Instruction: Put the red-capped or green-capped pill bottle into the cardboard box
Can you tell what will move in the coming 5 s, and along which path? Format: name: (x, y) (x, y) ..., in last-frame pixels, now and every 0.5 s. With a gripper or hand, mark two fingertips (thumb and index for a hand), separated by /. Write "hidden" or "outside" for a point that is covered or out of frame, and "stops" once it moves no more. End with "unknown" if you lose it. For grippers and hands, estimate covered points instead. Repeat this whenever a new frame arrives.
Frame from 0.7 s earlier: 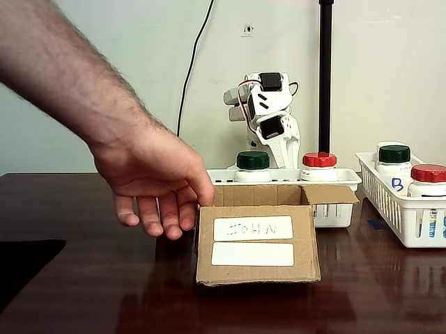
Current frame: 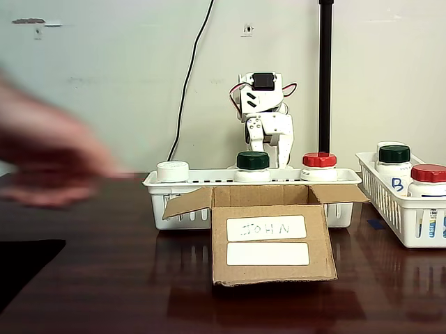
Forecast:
green-capped pill bottle: (252, 188) (252, 188) (252, 188) (252, 188) (252, 186) (249, 179) (247, 186) (249, 207) stops
red-capped pill bottle: (429, 204) (429, 204) (429, 204) (429, 204) (429, 204) (429, 204) (429, 203) (428, 183) (392, 124) (328, 99) (284, 144)
white robot gripper: (263, 174)/(280, 173) (277, 119)/(303, 120) (297, 73)/(337, 78) (344, 95)/(397, 106) (383, 142)/(432, 148) (400, 177)/(440, 175) (414, 189)/(442, 182) (424, 170)/(440, 163) (384, 107)/(407, 104) (310, 83)/(350, 85) (265, 129)/(313, 138)
human hand: (134, 176)/(91, 193) outside outside outside (226, 142)/(230, 128) (255, 167)/(267, 154) (248, 172)/(270, 154) (250, 188)/(275, 166) outside outside outside

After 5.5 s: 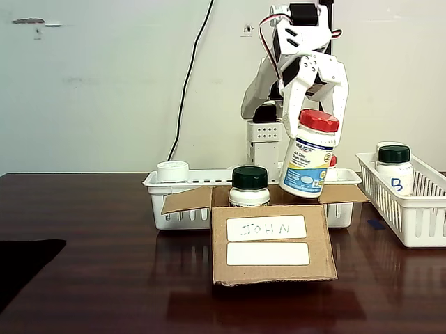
cardboard box labelled JOHN: (269, 232) (269, 232) (269, 232) (269, 232) (269, 232) (269, 232) (269, 232) (253, 230) (149, 226) (8, 221) (4, 223)
green-capped pill bottle: (249, 207) (248, 207) (244, 207) (239, 206) (240, 207) (240, 207) (240, 207) (233, 198) (227, 191) hidden hidden
red-capped pill bottle: (309, 154) (298, 165) (286, 194) (282, 211) (285, 215) (285, 215) (285, 215) (275, 208) (268, 203) hidden hidden
white robot gripper: (292, 138)/(335, 145) (280, 150)/(324, 158) (268, 177)/(315, 181) (268, 165)/(318, 171) (259, 118)/(299, 122) (248, 115)/(256, 116) (263, 135)/(272, 136) (265, 161)/(279, 161) (278, 176)/(292, 175) (300, 178)/(308, 176) (300, 179)/(306, 176)
human hand: outside outside outside outside outside outside (132, 161)/(122, 221) (179, 182)/(168, 224) (197, 197)/(187, 224) outside outside

